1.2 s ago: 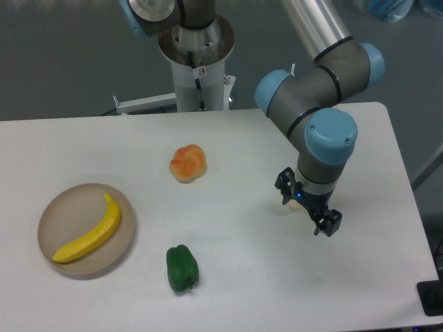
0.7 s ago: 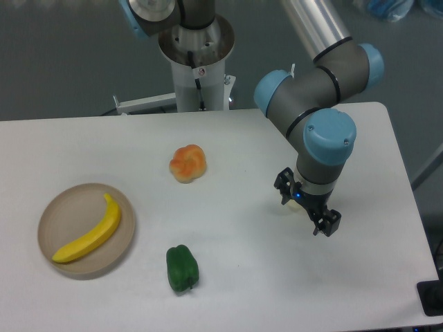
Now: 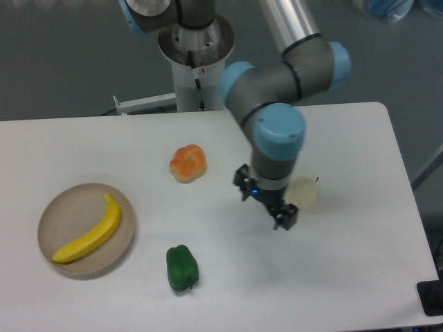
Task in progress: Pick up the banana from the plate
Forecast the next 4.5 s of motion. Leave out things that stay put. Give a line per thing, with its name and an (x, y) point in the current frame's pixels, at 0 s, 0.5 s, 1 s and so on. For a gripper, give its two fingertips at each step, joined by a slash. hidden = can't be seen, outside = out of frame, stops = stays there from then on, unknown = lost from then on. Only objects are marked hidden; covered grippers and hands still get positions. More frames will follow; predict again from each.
yellow banana: (93, 234) (93, 234) (93, 234) (93, 234) (90, 232) (106, 237) (172, 229) (251, 207) (280, 201) (284, 200)
gripper: (280, 225)/(250, 198) (205, 227)/(175, 203) (134, 230)/(106, 207) (110, 234)/(84, 212) (97, 231)/(95, 230) (105, 235)/(105, 235) (178, 229)/(178, 229) (269, 204)/(269, 204) (290, 201)/(290, 201) (291, 202)/(291, 202)

